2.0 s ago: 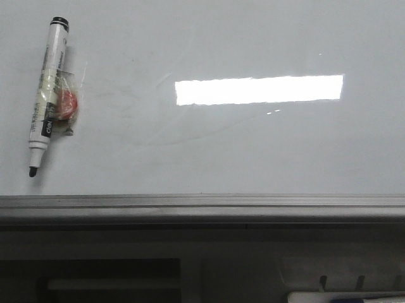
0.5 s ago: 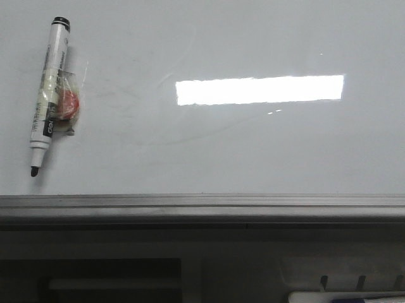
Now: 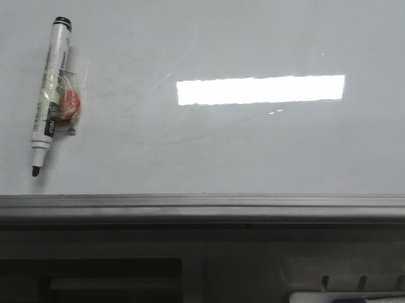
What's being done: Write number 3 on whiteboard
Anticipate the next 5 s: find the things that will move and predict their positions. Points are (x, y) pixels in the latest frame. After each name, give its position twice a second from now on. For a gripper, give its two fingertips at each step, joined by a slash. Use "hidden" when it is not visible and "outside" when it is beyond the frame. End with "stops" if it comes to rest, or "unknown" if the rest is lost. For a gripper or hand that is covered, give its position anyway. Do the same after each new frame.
white marker with taped red magnet: (51, 97) (51, 97) (51, 97) (51, 97) (51, 97) (51, 97) (54, 96) (69, 96) (92, 101) (109, 112) (117, 124)
left gripper: outside outside outside outside outside outside (59, 123)/(26, 121) (76, 134)/(47, 127) (84, 153)/(64, 135) (90, 170)/(76, 145) (92, 182)/(80, 152)

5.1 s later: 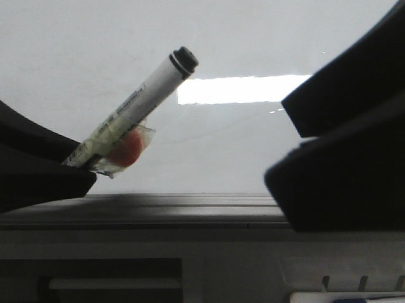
white marker with taped red magnet: (118, 126) (124, 140) (125, 141) (130, 133) (154, 86) (179, 40) (201, 7) (213, 23) (205, 69) (190, 104) (182, 97)
left gripper: (92, 184)/(81, 153) (98, 195)/(90, 161) (99, 195)/(91, 161) (99, 196)/(92, 162) outside outside outside outside outside outside (67, 111)/(47, 61)
right gripper: (278, 201)/(291, 119) (176, 127)/(187, 96) (131, 136)/(139, 114) (149, 125)/(146, 109) (181, 81)/(175, 70) (212, 36)/(205, 31) (239, 1)/(230, 0) (250, 9)/(239, 1) (240, 49)/(229, 36) (225, 80)/(215, 64) (221, 67)/(210, 51)

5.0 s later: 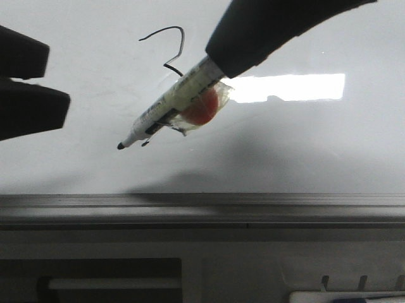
white marker with taped red magnet: (182, 97) (146, 86) (137, 86) (139, 89) (147, 74) (73, 64) (61, 85) stops
left gripper: (67, 111)/(47, 61) (111, 139)/(94, 85) (118, 144)/(105, 101) (118, 136)/(108, 106) (118, 130)/(107, 102) (75, 105)/(51, 93) (72, 120)/(32, 53) (75, 125)/(37, 61) (60, 84)/(20, 73) outside outside
right gripper: (221, 67)/(210, 51) (186, 53)/(173, 35) (173, 54)/(160, 36) (163, 59)/(160, 40) (127, 32)/(172, 15) outside outside outside outside outside outside

